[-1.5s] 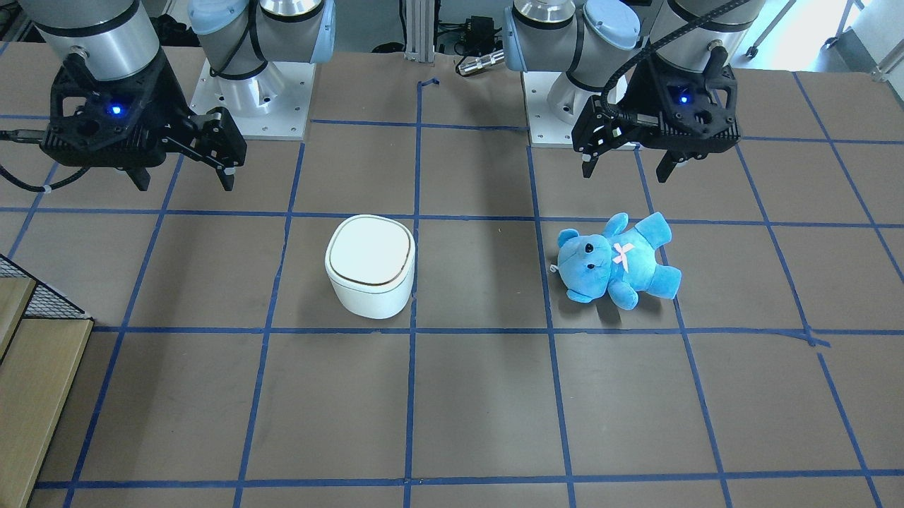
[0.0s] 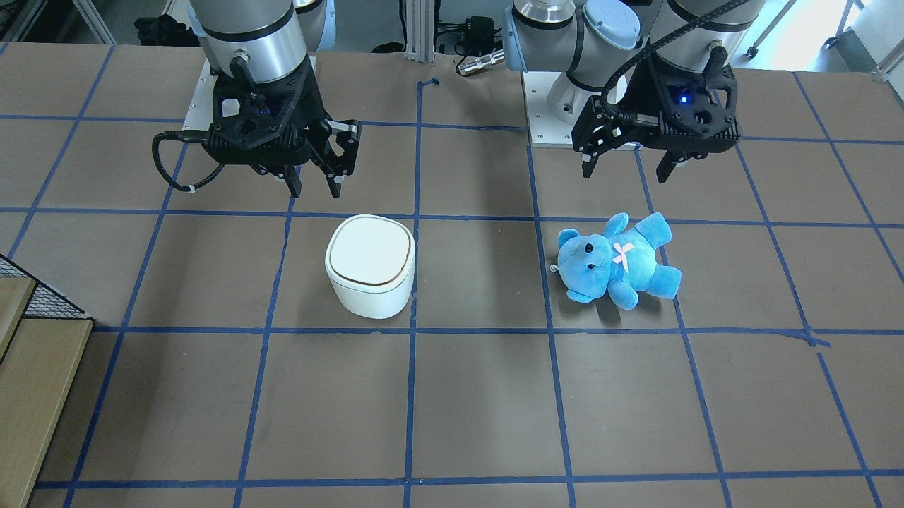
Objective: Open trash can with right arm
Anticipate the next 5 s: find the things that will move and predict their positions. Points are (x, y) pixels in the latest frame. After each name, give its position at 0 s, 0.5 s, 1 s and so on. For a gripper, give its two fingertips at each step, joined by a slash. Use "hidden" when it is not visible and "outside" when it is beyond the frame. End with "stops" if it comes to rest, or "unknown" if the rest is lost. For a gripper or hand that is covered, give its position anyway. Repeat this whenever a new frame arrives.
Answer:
robot's right gripper: (336, 192)/(292, 191) (330, 217)/(330, 217) (340, 241)/(339, 241) (350, 242)/(350, 242) (351, 239)/(351, 239) (351, 237)/(351, 237) (348, 234)/(348, 234) (332, 213)/(331, 213) (308, 200)/(244, 201) (252, 201)/(172, 211) (245, 190)/(166, 199)

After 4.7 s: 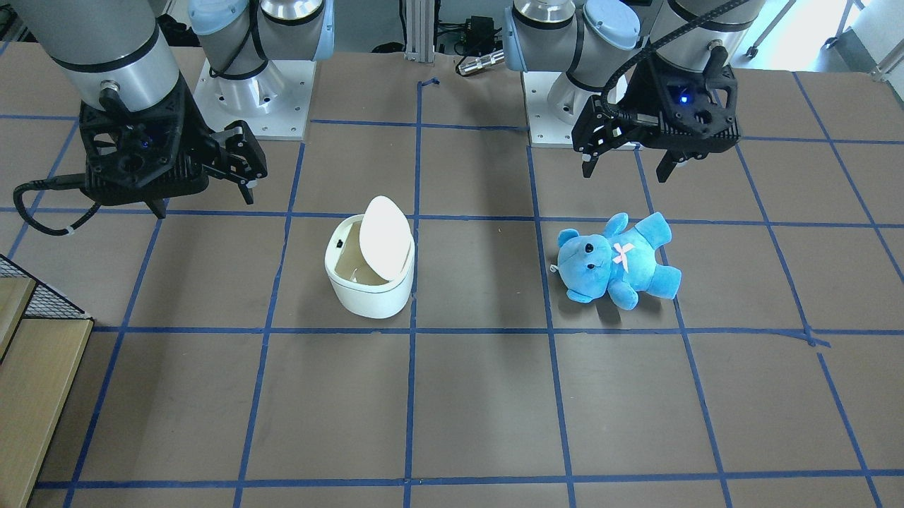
robot's right gripper: (246, 198)/(166, 209) (248, 191)/(169, 199) (249, 184)/(173, 191) (216, 178)/(140, 184) (218, 170)/(142, 174) (229, 166)/(154, 171) (234, 167)/(160, 169) stops

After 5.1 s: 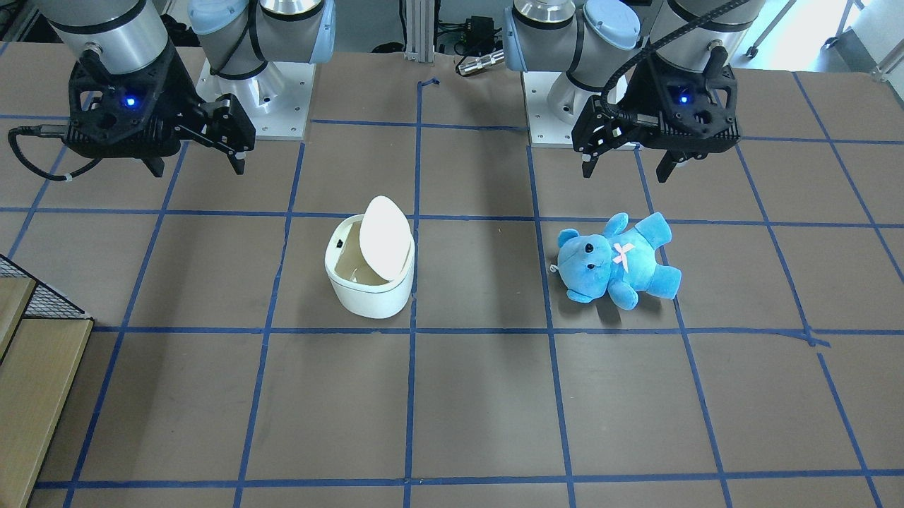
robot's right gripper: (237, 169)/(163, 169) (242, 170)/(168, 170) (279, 176)/(206, 175) (284, 179)/(225, 178) (290, 179)/(223, 178) (292, 179)/(219, 177) (291, 179)/(217, 178) (261, 184)/(185, 186) (245, 186)/(168, 188) stops

